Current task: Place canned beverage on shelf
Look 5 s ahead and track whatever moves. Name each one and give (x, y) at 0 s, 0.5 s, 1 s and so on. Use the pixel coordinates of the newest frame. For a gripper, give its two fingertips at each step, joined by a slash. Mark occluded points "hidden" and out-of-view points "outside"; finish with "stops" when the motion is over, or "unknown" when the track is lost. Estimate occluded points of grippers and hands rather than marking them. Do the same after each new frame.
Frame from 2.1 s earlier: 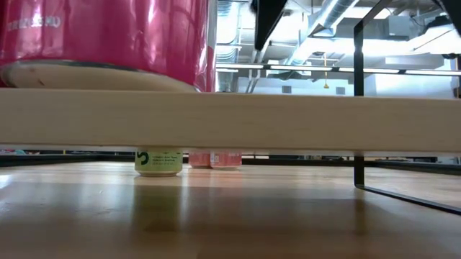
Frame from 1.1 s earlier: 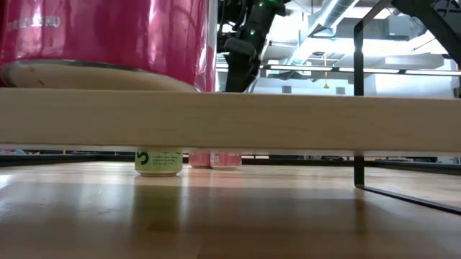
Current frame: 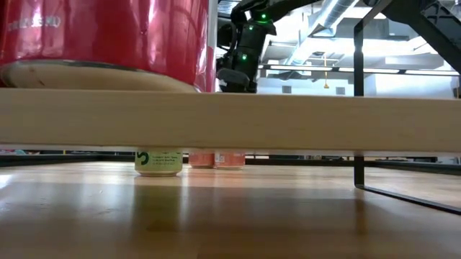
pink grapefruit beverage can: (230, 141) (241, 95) (307, 1) hidden (341, 0) (336, 0) (358, 1) (366, 6) (354, 13) (342, 18) (328, 20)
black robot gripper: (230, 139)/(226, 138) (243, 78)/(239, 83) outside outside outside outside outside outside outside outside outside

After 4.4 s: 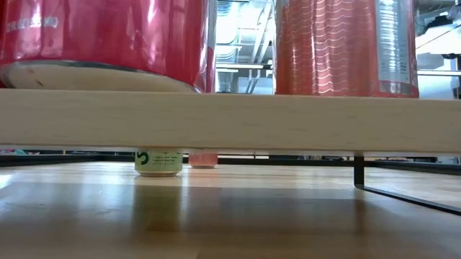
pink grapefruit beverage can: (345, 18) (331, 19) (323, 20) (322, 21) (322, 22) (312, 24) (328, 20) (362, 12) (376, 12) (385, 13) (394, 14)

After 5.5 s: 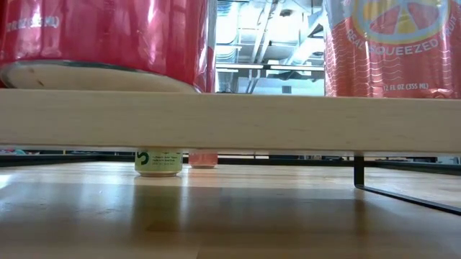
pink grapefruit beverage can: (394, 14) (394, 14) (394, 14) (393, 14) (375, 11) (356, 4) (344, 0) (312, 7) (352, 2) (349, 0) (326, 3)

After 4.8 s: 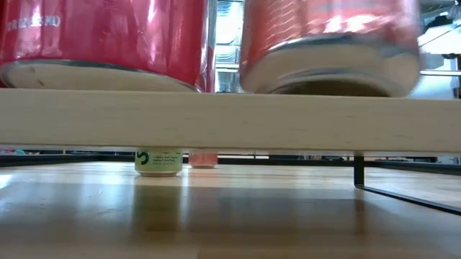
pink grapefruit beverage can: (331, 0) (319, 7) (300, 11) (316, 11) stops

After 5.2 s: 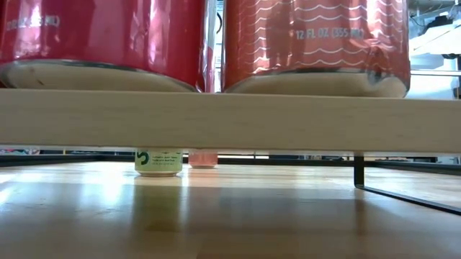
pink beverage can: (203, 141) (202, 141) (202, 141) (202, 141) (202, 141) (205, 141) (205, 134) (212, 99) (220, 54) hidden hidden

